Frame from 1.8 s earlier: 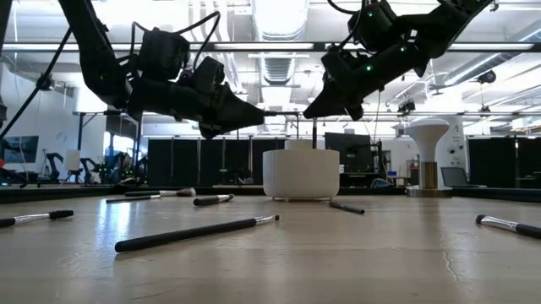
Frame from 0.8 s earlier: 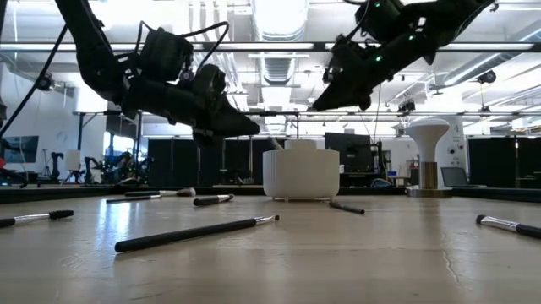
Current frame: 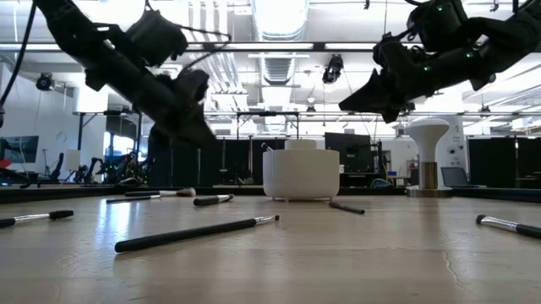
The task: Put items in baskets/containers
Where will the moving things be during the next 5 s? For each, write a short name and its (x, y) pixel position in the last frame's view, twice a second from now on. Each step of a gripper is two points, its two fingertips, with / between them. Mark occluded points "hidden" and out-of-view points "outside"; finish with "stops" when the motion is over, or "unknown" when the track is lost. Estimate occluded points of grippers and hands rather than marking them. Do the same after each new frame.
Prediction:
thick black makeup brush: (213, 200) (213, 200) (202, 200) (192, 199) (212, 197) (217, 199) (218, 199) (203, 199) (217, 151) (254, 113) (277, 121)
robot's left gripper: (219, 151)/(219, 151) (215, 183)/(225, 181) (215, 199)/(226, 199) (207, 189)/(207, 189) (215, 156)/(215, 156) (233, 183)/(240, 181) (240, 197)/(248, 196) (231, 204)/(231, 204) (230, 133)/(230, 133) (263, 73)/(263, 73) (285, 100)/(285, 100)

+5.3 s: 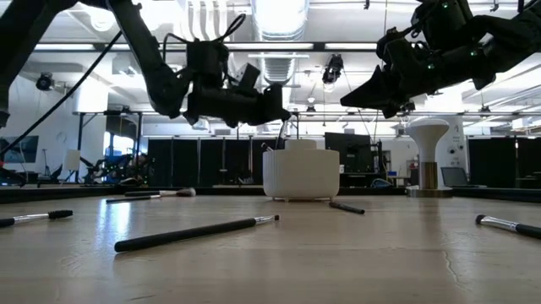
black makeup brush with silver ferrule: hidden hidden hidden hidden hidden hidden hidden hidden (482, 125) (345, 96) (308, 122)
robot's left gripper: (285, 114)/(285, 114) (282, 129)/(283, 128) (282, 110)/(282, 110) (247, 98)/(247, 98) (247, 93)/(247, 93) (248, 97)/(248, 97) stops
robot's right gripper: (341, 102)/(341, 102) (341, 102)/(341, 102) (350, 115)/(350, 115) (460, 128)/(460, 128) outside outside outside outside (420, 104)/(420, 104) (322, 60)/(322, 60) (287, 93)/(287, 93)

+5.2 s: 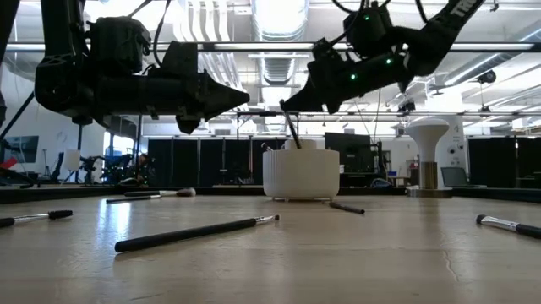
black makeup brush with silver ferrule: (293, 133) (292, 144) (291, 155) (289, 165) stops
thin black makeup brush: (136, 199) (136, 199) (136, 199) (136, 199) (136, 199) (136, 199) (136, 199) (118, 198) (193, 149) (238, 121) (282, 93)
robot's left gripper: (248, 98)/(248, 98) (247, 100)/(247, 100) (246, 103)/(246, 103) (197, 143)/(197, 143) (155, 173)/(155, 173) (163, 184)/(169, 184) (154, 193)/(160, 194) (155, 189)/(155, 189) (214, 126)/(214, 126) (241, 81)/(241, 81) (289, 51)/(289, 51)
robot's right gripper: (282, 108)/(282, 108) (279, 126)/(279, 126) (283, 114)/(286, 115) (328, 109)/(328, 109) (357, 94)/(357, 94) (364, 87)/(364, 87) (364, 87)/(364, 87) (364, 87)/(364, 87) (364, 91)/(364, 91) (342, 91)/(342, 92) (312, 62)/(310, 77)

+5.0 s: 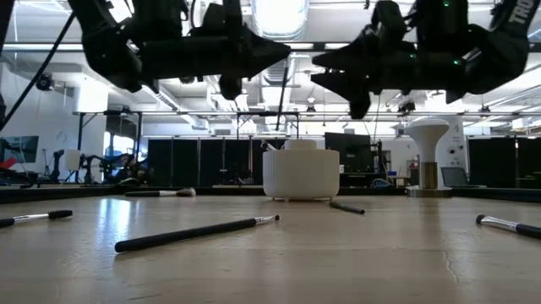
thin black makeup brush: (282, 93) (291, 90) (291, 90) (312, 95) (324, 116) (326, 138) (326, 148) (328, 155) (325, 163) (319, 166) (319, 166)
robot's left gripper: (289, 51)/(289, 51) (295, 45)/(295, 45) (295, 45)/(295, 45) (284, 44)/(285, 39) (259, 63)/(260, 57) (255, 71)/(257, 66) (255, 72)/(257, 67) (255, 79)/(256, 73) (258, 90)/(261, 85) (257, 98)/(259, 93) (221, 118)/(222, 117)
robot's right gripper: (312, 62)/(310, 77) (291, 57)/(289, 72) (285, 62)/(285, 63) (295, 70)/(295, 70) (325, 98)/(325, 98) (317, 120)/(318, 121) (319, 128)/(319, 129) (322, 124)/(326, 127) (350, 121)/(352, 122) (339, 137)/(340, 137) (357, 111)/(357, 111)

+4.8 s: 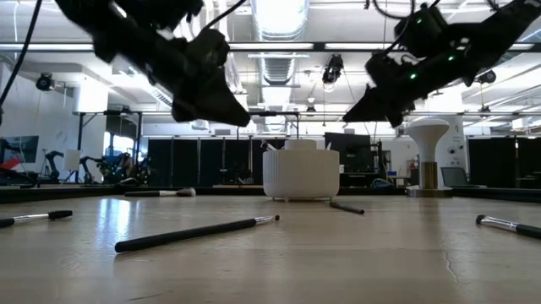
black spoolie brush: (24, 220) (24, 220) (24, 220) (24, 220) (23, 216) (119, 165) (224, 111) (263, 103) (276, 119) (278, 142) (275, 157)
robot's left gripper: (244, 121)/(246, 118) (165, 116)/(166, 115) (65, 164)/(77, 162) (58, 197)/(78, 196) (56, 210)/(57, 210) (159, 122)/(159, 122) (255, 82)/(255, 82) (267, 71)/(267, 71) (279, 92)/(279, 92) (282, 114)/(282, 114) (275, 128)/(276, 127)
robot's right gripper: (343, 120)/(343, 120) (376, 105)/(376, 105) (385, 89)/(385, 89) (385, 88)/(385, 88) (385, 88)/(385, 88) (383, 77)/(383, 77) (382, 74)/(382, 74) (383, 76)/(383, 76) (383, 76)/(383, 76) (382, 77)/(382, 77) (377, 90)/(377, 90)

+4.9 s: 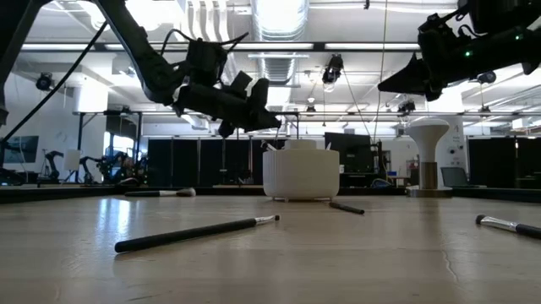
black spoolie brush: (276, 155) (274, 165) (275, 171) stops
black eyeshadow brush: (521, 229) (521, 229) (521, 229) (521, 229) (521, 229) (521, 229) (515, 228) (485, 207) (429, 133) (343, 107) (333, 106)
robot's left gripper: (277, 124)/(277, 124) (272, 128)/(275, 125) (249, 117)/(251, 115) (228, 112)/(228, 112) (233, 105)/(233, 105) (235, 101)/(235, 101) stops
robot's right gripper: (378, 88)/(378, 88) (369, 91)/(369, 91) (371, 107)/(371, 107) (407, 136)/(407, 136) (480, 187)/(487, 189) (473, 223)/(504, 227) (467, 236)/(478, 236) (429, 205)/(432, 205) (363, 110)/(365, 110) (320, 77)/(321, 78) (324, 84)/(325, 84)

